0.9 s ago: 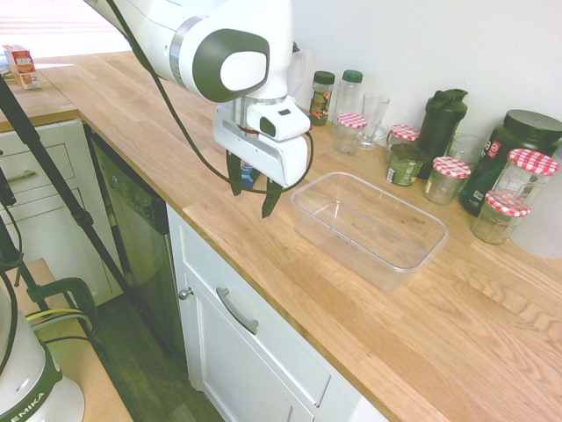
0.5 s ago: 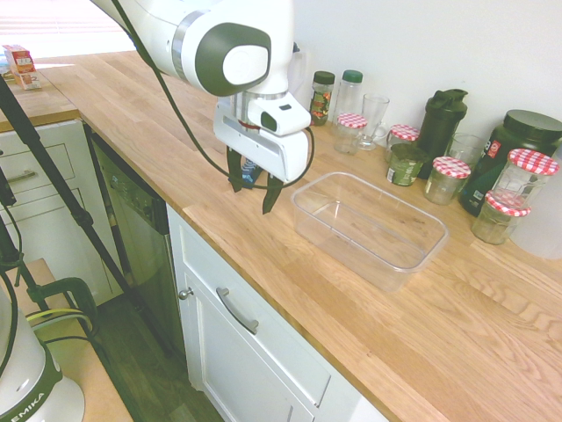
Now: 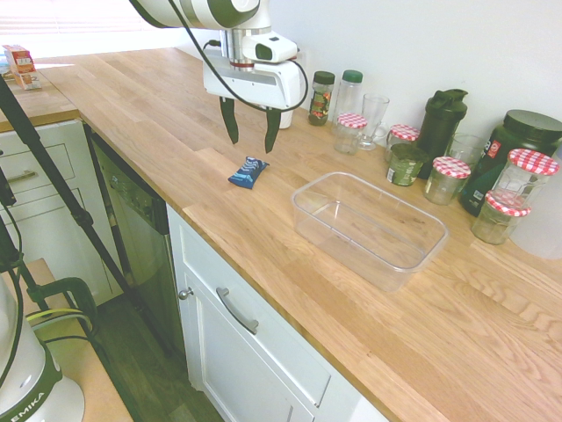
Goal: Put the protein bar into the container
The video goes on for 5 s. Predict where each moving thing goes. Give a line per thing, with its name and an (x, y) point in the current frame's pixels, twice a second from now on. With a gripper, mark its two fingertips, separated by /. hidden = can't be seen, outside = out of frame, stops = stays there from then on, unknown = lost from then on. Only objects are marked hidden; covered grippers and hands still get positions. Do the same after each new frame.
blue protein bar: (249, 172) (249, 172) (249, 172) (249, 172) (249, 172) (249, 172) (249, 167) (250, 161) (262, 144) (312, 126) (354, 168)
gripper: (270, 150)/(238, 140) (273, 163)/(243, 156) (277, 164)/(246, 158) (272, 170)/(242, 164) (270, 173)/(241, 165) (271, 173)/(241, 165) (271, 173)/(245, 166) (262, 170)/(250, 167) (266, 134)/(256, 132) (334, 118)/(322, 114) (371, 166)/(360, 161)

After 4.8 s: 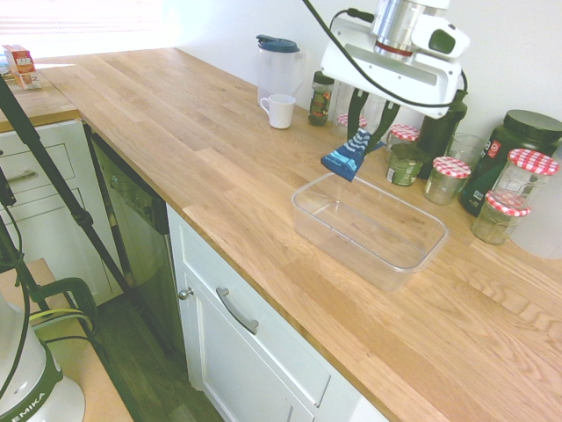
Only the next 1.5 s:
blue protein bar: (351, 155) (359, 188) (362, 209) (357, 222)
gripper: (365, 147)/(354, 141) (372, 185)/(361, 179) (375, 206)/(364, 200) (370, 217)/(359, 211)

